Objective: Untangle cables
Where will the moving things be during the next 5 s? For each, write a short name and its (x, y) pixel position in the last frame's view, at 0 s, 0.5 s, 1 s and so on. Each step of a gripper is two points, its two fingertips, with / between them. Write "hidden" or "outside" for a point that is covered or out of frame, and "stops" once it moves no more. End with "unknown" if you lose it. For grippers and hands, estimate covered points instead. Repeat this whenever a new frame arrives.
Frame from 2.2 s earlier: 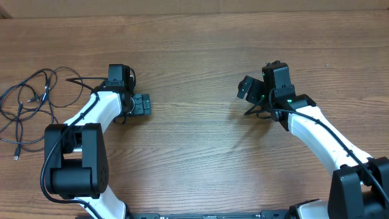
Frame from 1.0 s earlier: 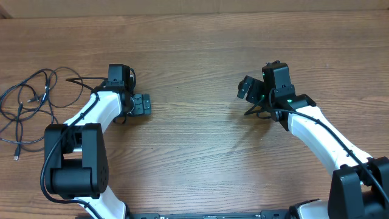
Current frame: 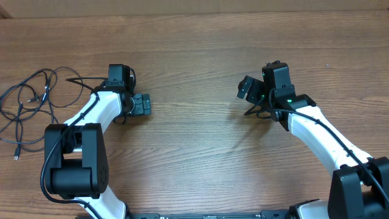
robot's right gripper: (241, 86)/(267, 95) (241, 86)/(267, 95) (241, 86)/(267, 95) (241, 86)/(267, 95) (241, 86)/(267, 95) (241, 86)/(267, 95) (259, 65)/(286, 74) (304, 85)/(331, 84) (283, 120)/(312, 127) (288, 145)/(316, 150) (283, 135)/(308, 137)

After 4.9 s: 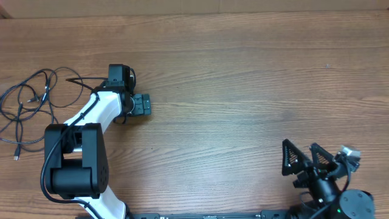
robot's left gripper: (121, 114)/(147, 111) (121, 115)/(147, 111) (121, 115)/(147, 111) (121, 115)/(147, 111) (121, 115)/(147, 111) (121, 115)/(147, 111) (121, 115)/(147, 111) (121, 115)/(147, 111) (121, 115)/(147, 111) (130, 119)/(157, 118) (128, 95)/(158, 96)
robot's right gripper: (286, 142)/(311, 144) (278, 121)/(300, 118) (270, 125)/(292, 124) (270, 125)/(292, 124) (266, 128)/(297, 121) stops

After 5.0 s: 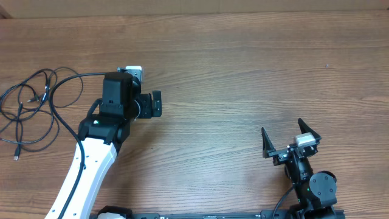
robot's left gripper: (128, 95)/(158, 96) (128, 98)/(158, 98) (121, 117)/(153, 118) (123, 135)/(153, 136) (123, 140)/(153, 141) (119, 128)/(151, 130) (101, 112)/(139, 116) (93, 117)/(133, 124) (108, 117)/(144, 123) (117, 121)/(150, 126) (123, 128)/(154, 132)

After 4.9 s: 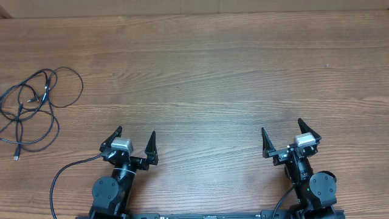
robot's left gripper: (123, 128)/(154, 132) (123, 128)/(154, 132) (121, 128)/(152, 131) (109, 129)/(141, 127) stops

